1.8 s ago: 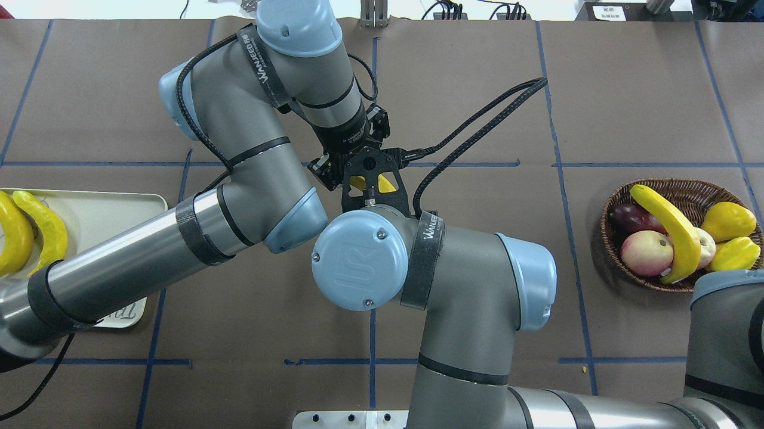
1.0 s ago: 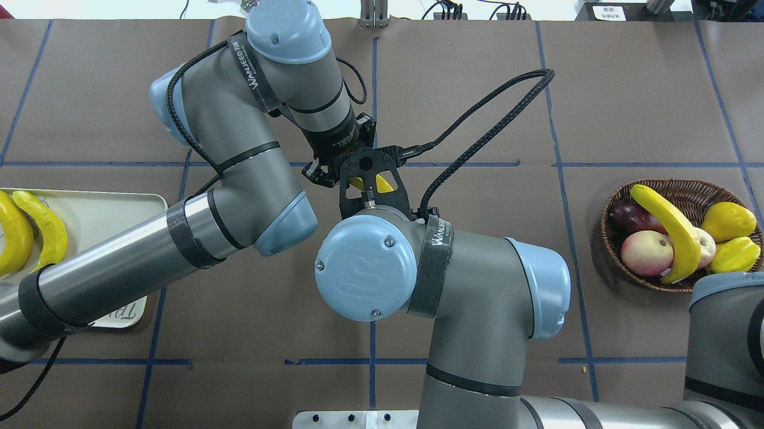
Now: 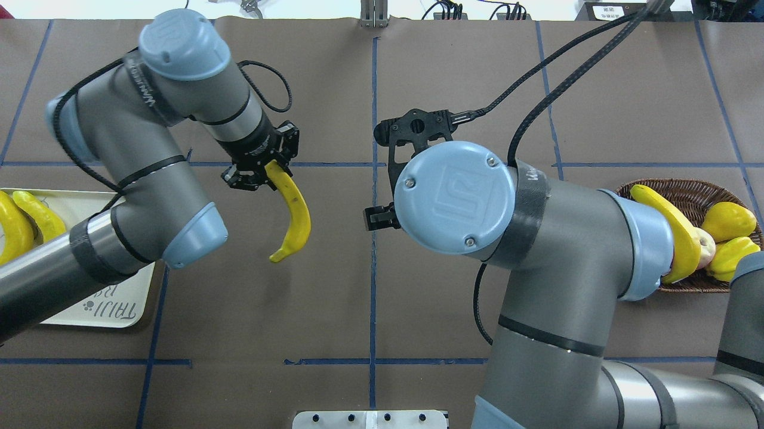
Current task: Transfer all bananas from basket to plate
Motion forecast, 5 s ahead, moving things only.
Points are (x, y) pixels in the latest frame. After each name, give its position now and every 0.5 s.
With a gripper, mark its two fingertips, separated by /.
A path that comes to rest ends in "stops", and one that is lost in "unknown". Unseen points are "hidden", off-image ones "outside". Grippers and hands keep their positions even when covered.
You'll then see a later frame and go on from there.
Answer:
yellow banana: (295, 212) (231, 215) (77, 256) (65, 262) (71, 250) (76, 241) stops
yellow banana: (674, 230) (674, 230) hidden hidden hidden (674, 230) (674, 230) (671, 228) (667, 226) (623, 208) (550, 179)
robot's left gripper: (278, 188)/(291, 177) (168, 200)/(185, 192) (79, 229)/(98, 225) (60, 228)/(79, 225) (27, 209)/(77, 198) (32, 203)/(81, 192) (32, 202)/(82, 191) (31, 201)/(81, 191) (29, 202)/(78, 191) (32, 200)/(81, 189) (60, 182)/(108, 166)
robot's right gripper: (388, 218)/(447, 207) (449, 198)/(505, 183) (498, 189)/(551, 172) (511, 187)/(564, 170) (550, 197)/(600, 177) (629, 236)/(674, 217) (668, 255)/(706, 237) (662, 248)/(691, 235) (657, 238)/(671, 232) (654, 220)/(669, 215) (560, 186)/(574, 179)

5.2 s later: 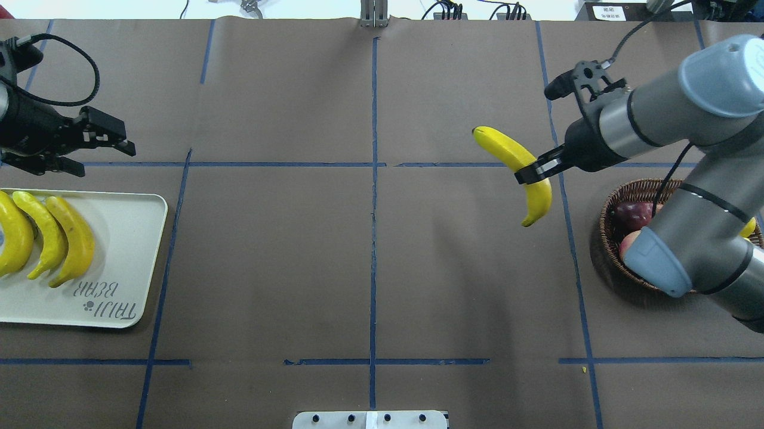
yellow banana: (524, 169) (449, 185) (397, 203) (356, 216) (345, 220) (344, 223) (346, 223) (325, 216) (286, 210) (176, 220) (128, 234)
robot's left gripper: (85, 173)/(132, 155) (173, 180)/(217, 154) (235, 178)/(271, 144) (298, 186)/(330, 148) (321, 212)/(352, 177) (339, 211)/(359, 184) (343, 203)/(354, 188) (339, 201)/(349, 187) (286, 192)/(296, 180) (188, 200)/(199, 191) (116, 219)/(130, 211)
robot's right gripper: (521, 180)/(535, 173) (442, 192)/(458, 185) (389, 210)/(406, 208) (345, 221)/(363, 220) (333, 219)/(351, 218) (332, 222)/(350, 221) (329, 226)/(349, 225) (321, 214)/(370, 212) (375, 186)/(422, 189) (443, 178)/(489, 177) (482, 177)/(527, 170)

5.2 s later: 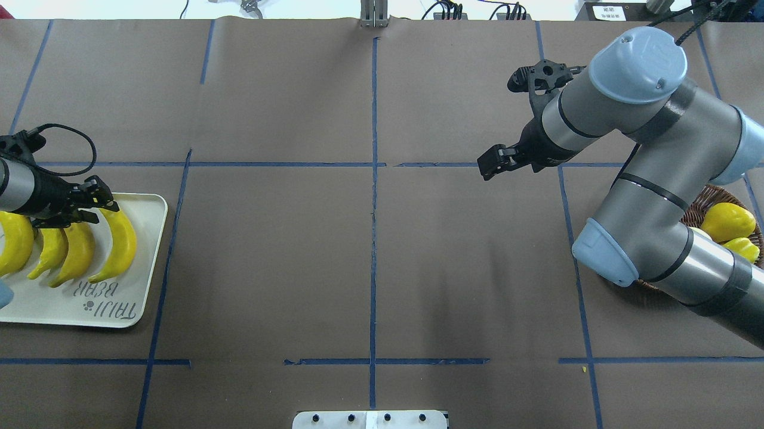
robot's left gripper: (107, 220)/(121, 211) (44, 204)/(82, 187) outside/(18, 184) outside outside outside outside stops
robot's right gripper: (484, 176)/(528, 169) (507, 166)/(552, 156) (593, 152)/(635, 133) (698, 149)/(735, 124) outside outside outside stops

